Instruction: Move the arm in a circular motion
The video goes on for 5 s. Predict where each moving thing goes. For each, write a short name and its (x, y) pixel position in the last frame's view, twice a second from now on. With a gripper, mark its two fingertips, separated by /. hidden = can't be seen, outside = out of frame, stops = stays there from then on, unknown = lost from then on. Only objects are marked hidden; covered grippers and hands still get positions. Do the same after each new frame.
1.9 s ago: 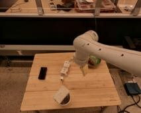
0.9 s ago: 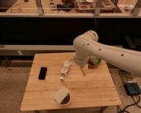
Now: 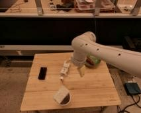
robot's right gripper: (80, 75)/(67, 64) (63, 79)/(51, 68) (68, 63)/(57, 55) (78, 60)/(69, 51) (88, 60)/(78, 51) (102, 70)/(92, 59) (93, 83)/(82, 69) (72, 84)/(59, 72) (65, 72)/(53, 63) (76, 62)/(66, 54) (97, 67)/(87, 58)

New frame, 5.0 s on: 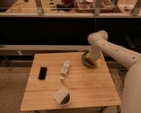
robot's right gripper: (97, 67)/(87, 58) (92, 77)/(79, 67) (57, 80)/(42, 70) (54, 68)/(41, 59) (82, 58)/(72, 49) (99, 64)/(88, 54) (91, 88)/(77, 76) (62, 97)/(46, 85) (47, 81)/(32, 73) (66, 64)/(55, 57) (86, 58)/(76, 51)

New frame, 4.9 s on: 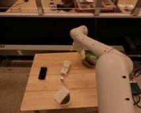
robot's right gripper: (81, 58)/(71, 51) (98, 64)/(87, 55) (93, 84)/(79, 72) (66, 89)/(50, 78) (52, 73)/(38, 65) (68, 60)/(56, 53) (90, 61)/(79, 53) (102, 70)/(90, 61) (83, 84)/(69, 73) (59, 80)/(44, 70) (63, 66)/(50, 58)

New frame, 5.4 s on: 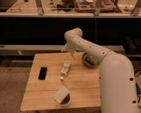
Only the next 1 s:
robot's right gripper: (73, 59)/(62, 52) (90, 61)/(79, 53) (98, 73)/(85, 63)

